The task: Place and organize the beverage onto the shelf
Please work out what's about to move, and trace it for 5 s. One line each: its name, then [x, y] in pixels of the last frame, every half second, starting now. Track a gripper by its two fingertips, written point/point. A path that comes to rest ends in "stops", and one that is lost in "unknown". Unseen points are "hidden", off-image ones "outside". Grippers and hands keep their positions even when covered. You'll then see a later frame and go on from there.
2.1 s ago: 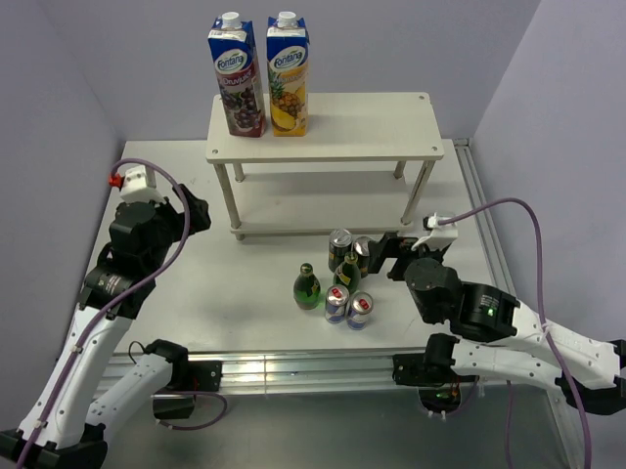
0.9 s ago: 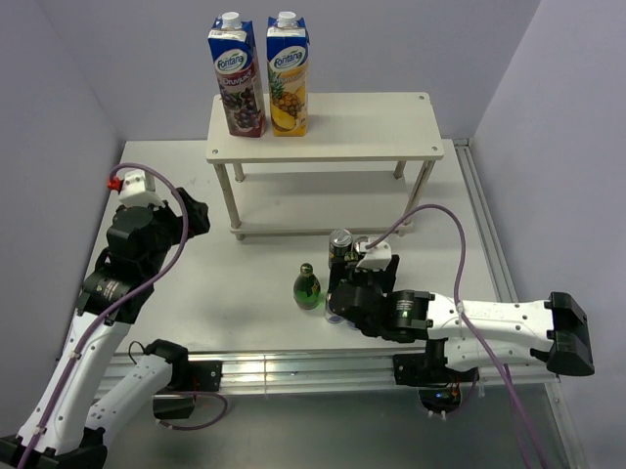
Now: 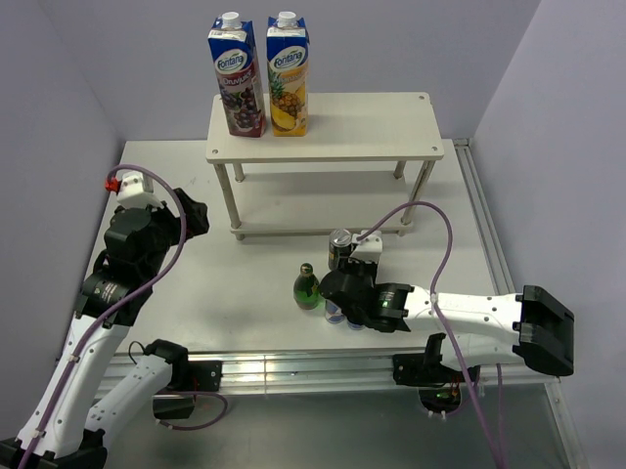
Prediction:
green glass bottle: hidden hidden hidden hidden [368, 191] [381, 145] [395, 120] hidden [396, 101] stops
robot's right gripper: [346, 256]/[361, 256] [346, 257]/[360, 257] [350, 242]/[362, 242] [358, 212]/[372, 212] [373, 149]/[389, 149] [399, 89]/[417, 92] [403, 59]/[420, 62] [396, 56]/[411, 59] [406, 53]/[421, 57] [405, 57]/[420, 60] [375, 71]/[418, 78]

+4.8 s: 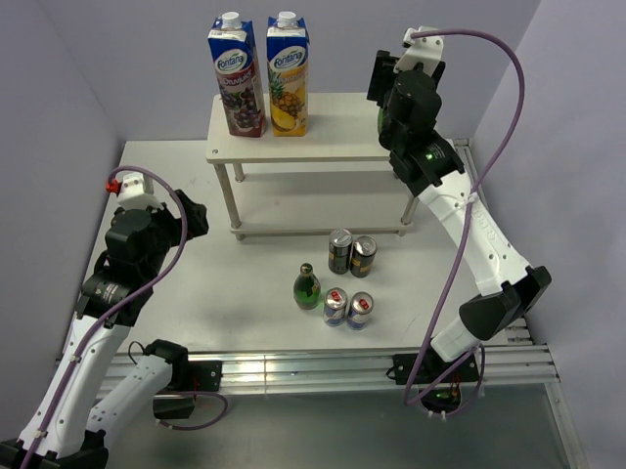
green glass bottle: [307, 288] [307, 288] [307, 288] [307, 288] [307, 288] [307, 288] hidden hidden [336, 174] [344, 140] [351, 114]
robot's right gripper: [383, 70]/[415, 76] [372, 84]/[415, 91] [363, 150]/[407, 156] [306, 275]/[342, 264] [292, 281]/[325, 271] [301, 270]/[314, 267] [305, 269]/[319, 265] [303, 209]/[321, 204] [349, 125]/[368, 124] [342, 98]/[361, 97] [352, 75]/[367, 76]

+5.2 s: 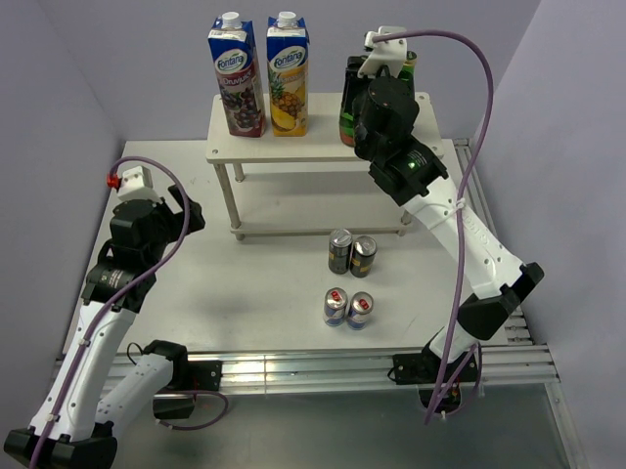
robot's right gripper: [353, 72]/[368, 73] [335, 71]/[371, 72] [337, 96]/[384, 98] [340, 213]/[379, 211] [347, 238]/[382, 243] [351, 239]/[384, 248] [355, 240]/[387, 251] [356, 246]/[389, 255] [352, 254]/[385, 262] [359, 244]/[378, 251] [361, 241]/[383, 248]

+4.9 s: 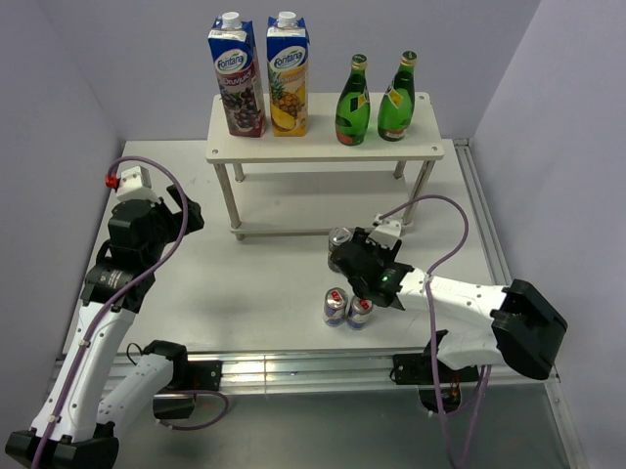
robot's right gripper: [360, 243]/[381, 249] [374, 210]/[396, 219] [389, 190]/[409, 200] [382, 188]/[402, 198] [376, 181]/[399, 194] [372, 180]/[401, 195] [366, 180]/[397, 192] [331, 224]/[365, 227] [326, 244]/[359, 244] [329, 241]/[349, 242] [334, 233]/[356, 234]

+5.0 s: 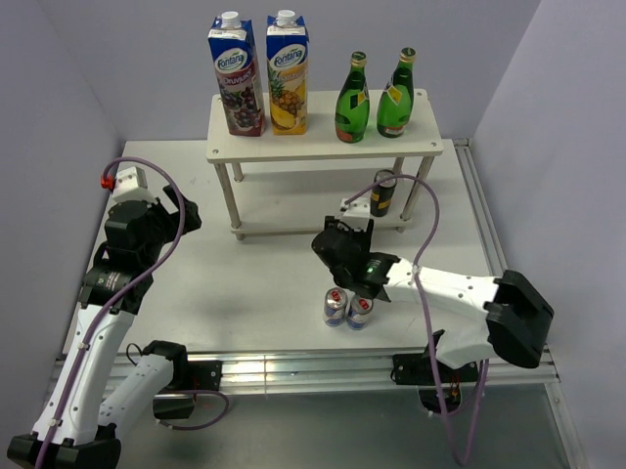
robot's right gripper: [334, 230]/[356, 231] [346, 200]/[369, 204] [350, 188]/[372, 191] [349, 185]/[370, 190] [350, 191]/[371, 195] [348, 190]/[373, 197] [344, 191]/[376, 200] [338, 206]/[371, 214] [347, 264]/[383, 269] [342, 320]/[377, 322] [343, 322]/[379, 321]

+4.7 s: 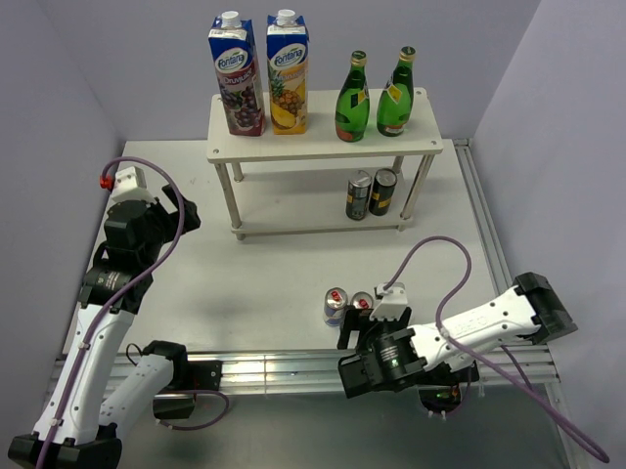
silver and blue can: [335, 306] [335, 306] [333, 304] [333, 304] [333, 304] [333, 304] [333, 304] [333, 304] [334, 302] [321, 306] [284, 275]
robot's left gripper: [159, 217]/[193, 204] [159, 217]/[193, 204] [160, 217]/[194, 204] [161, 217]/[195, 205] [217, 230]/[254, 225] [270, 296]/[305, 305] [299, 301]/[332, 314] [317, 305]/[349, 320] [331, 299]/[348, 306] [320, 306]/[337, 313] [277, 287]/[296, 291]
robot's right gripper: [343, 323]/[379, 324] [349, 315]/[385, 314] [349, 299]/[384, 301] [353, 297]/[374, 299] [355, 295]/[376, 297] [355, 279]/[376, 283] [360, 281]/[381, 283] [360, 280]/[381, 282] [360, 278]/[381, 281] stops

